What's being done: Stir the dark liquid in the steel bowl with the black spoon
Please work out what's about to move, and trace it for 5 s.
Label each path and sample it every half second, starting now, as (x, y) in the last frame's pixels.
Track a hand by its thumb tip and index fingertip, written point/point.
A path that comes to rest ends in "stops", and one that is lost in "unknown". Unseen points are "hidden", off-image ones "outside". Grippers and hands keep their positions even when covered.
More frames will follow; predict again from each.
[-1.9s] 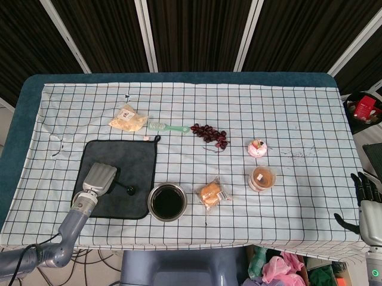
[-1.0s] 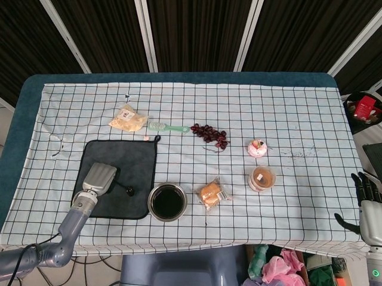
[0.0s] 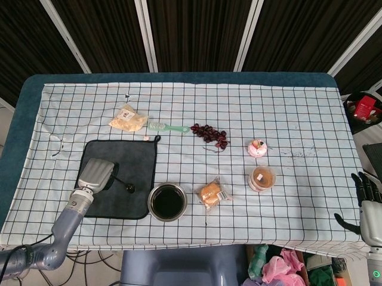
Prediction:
black spoon: (118, 179) (132, 173) (157, 180) (167, 185) (168, 186) (171, 189) (177, 192) (177, 199) (167, 198) (169, 188) (177, 193)
left robot hand: (113, 176)/(110, 172) (129, 168)/(125, 164) (161, 171)/(155, 167) (172, 174)/(167, 169) (173, 176)/(169, 171) (177, 179)/(172, 175) (184, 184)/(180, 180) (184, 193)/(181, 189) (171, 188)/(165, 185) (174, 177)/(169, 173) (184, 186)/(179, 182)
right robot hand: (335, 214)/(352, 174) (337, 214)/(356, 173) (341, 213)/(362, 173) stops

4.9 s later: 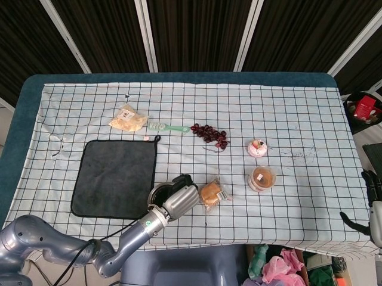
black spoon: (177, 191) (176, 202) (164, 198) (171, 189) (176, 200) (167, 204) (171, 196) (174, 193) (171, 199) (163, 190) (170, 188)
left robot hand: (184, 183)/(180, 179) (183, 197)/(178, 193) (167, 189)/(162, 185) (177, 181)/(173, 176) (183, 194)/(179, 190) (170, 198)/(165, 194) (176, 189)/(171, 185) (181, 184)/(176, 180) (177, 192)/(172, 189) (167, 179)/(161, 175) (176, 178)/(170, 173)

